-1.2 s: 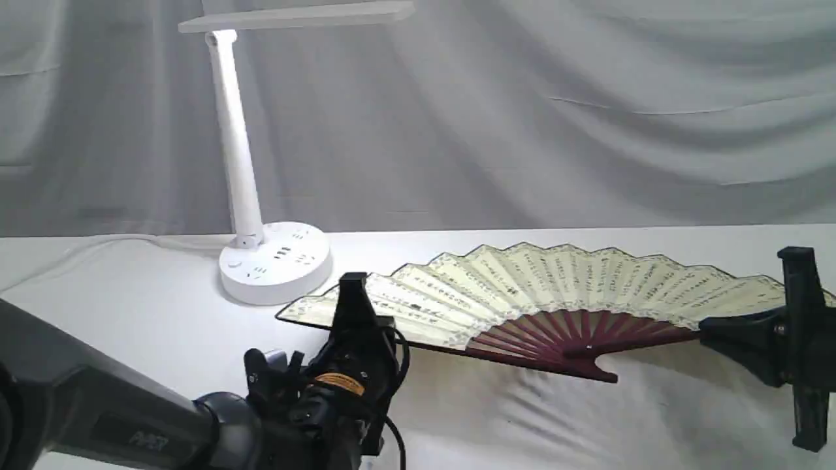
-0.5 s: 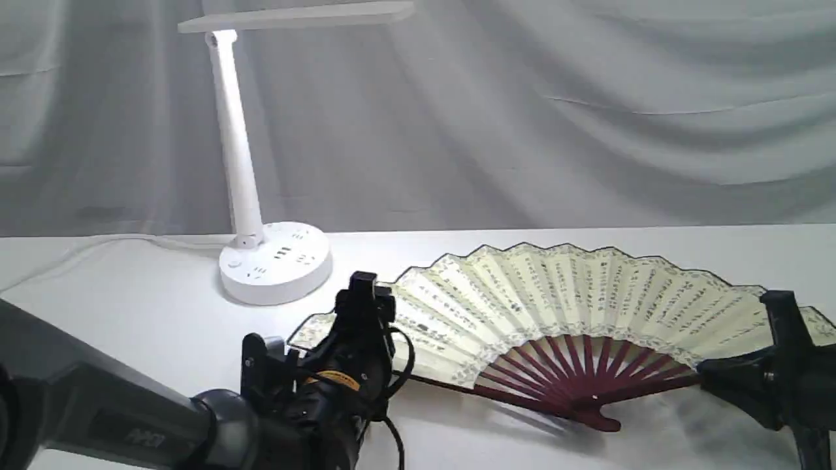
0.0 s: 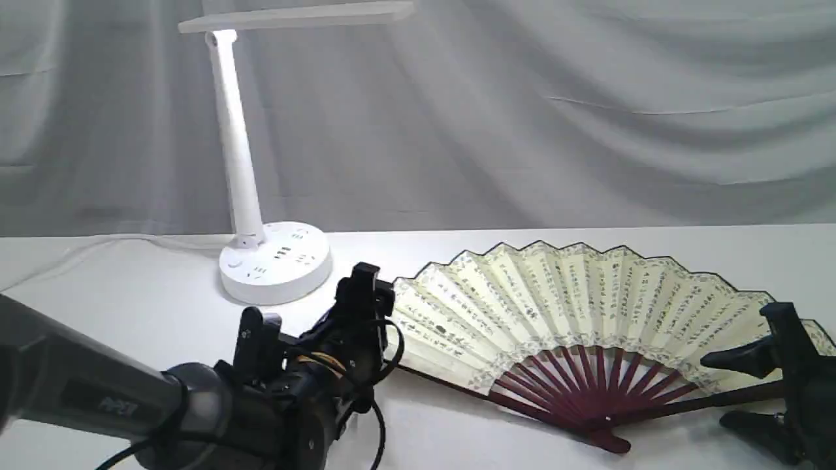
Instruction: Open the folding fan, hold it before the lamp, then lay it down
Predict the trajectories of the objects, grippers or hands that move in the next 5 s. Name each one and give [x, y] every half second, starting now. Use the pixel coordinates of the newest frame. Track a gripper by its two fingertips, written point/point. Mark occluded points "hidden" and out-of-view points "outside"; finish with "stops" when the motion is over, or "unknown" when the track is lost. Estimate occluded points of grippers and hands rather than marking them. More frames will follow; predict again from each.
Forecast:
robot's left gripper: [375, 354]/[388, 288] [341, 362]/[364, 292] [311, 361]/[332, 330] [256, 398]/[270, 391] [91, 413]/[92, 413] [18, 409]/[19, 409] [15, 411]/[15, 411] [6, 395]/[7, 395] outside outside outside
robot's right gripper: [703, 361]/[722, 416] [719, 338]/[742, 396] [741, 320]/[781, 367] [687, 369]/[730, 388] [697, 370]/[745, 374] [792, 391]/[820, 390] outside outside outside outside outside

